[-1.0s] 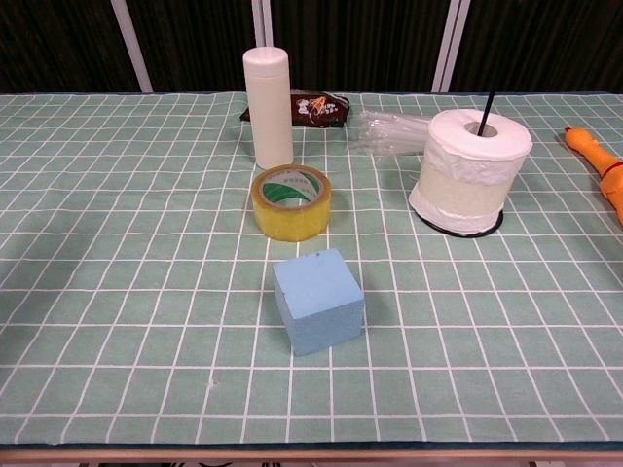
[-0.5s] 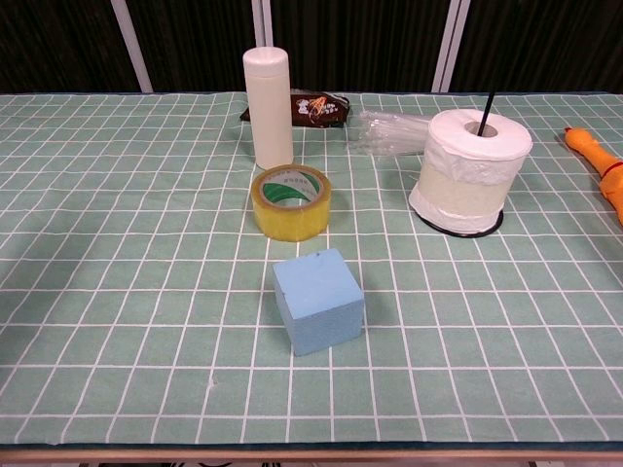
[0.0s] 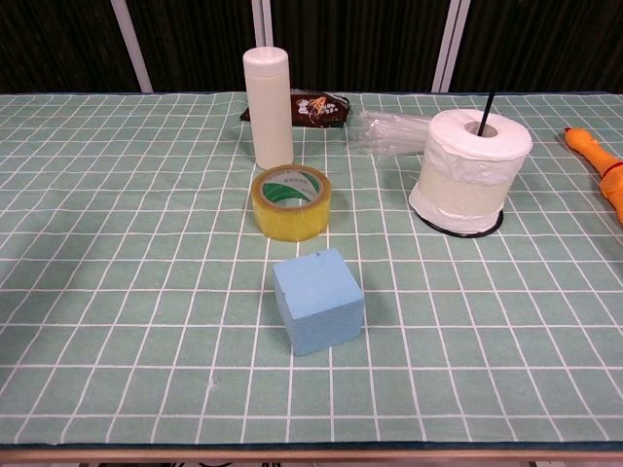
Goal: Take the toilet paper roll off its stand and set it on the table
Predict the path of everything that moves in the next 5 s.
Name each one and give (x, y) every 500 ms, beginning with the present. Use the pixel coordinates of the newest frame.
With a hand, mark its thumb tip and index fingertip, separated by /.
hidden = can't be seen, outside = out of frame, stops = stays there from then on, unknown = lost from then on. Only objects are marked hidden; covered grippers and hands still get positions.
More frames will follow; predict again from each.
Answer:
white toilet paper roll: (469, 171) (469, 171) (469, 171) (469, 171) (469, 171) (464, 166) (464, 163) (475, 118) (513, 33) hidden (621, 0)
black wire stand: (466, 182) (466, 182) (466, 182) (466, 182) (466, 182) (462, 178) (461, 178) (460, 177) (469, 171) stops
black five-fingered robot hand: outside outside (571, 207)/(589, 129) (494, 199)/(532, 136) (468, 194)/(506, 133) (452, 183)/(482, 132) (452, 175)/(472, 130) (465, 128)/(485, 84) (509, 38)/(531, 0) outside outside

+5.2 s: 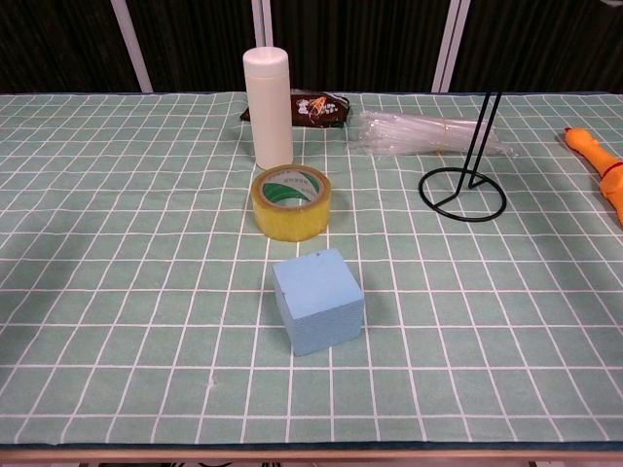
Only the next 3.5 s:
white toilet paper roll: (621, 0) (621, 163) (548, 196) (528, 217) (522, 242) (531, 245) (537, 247) (537, 247)
black five-fingered robot hand: outside (621, 180)/(621, 117) (566, 217)/(565, 148) (532, 242)/(544, 171) (530, 266)/(540, 189) (542, 265)/(552, 175) outside outside

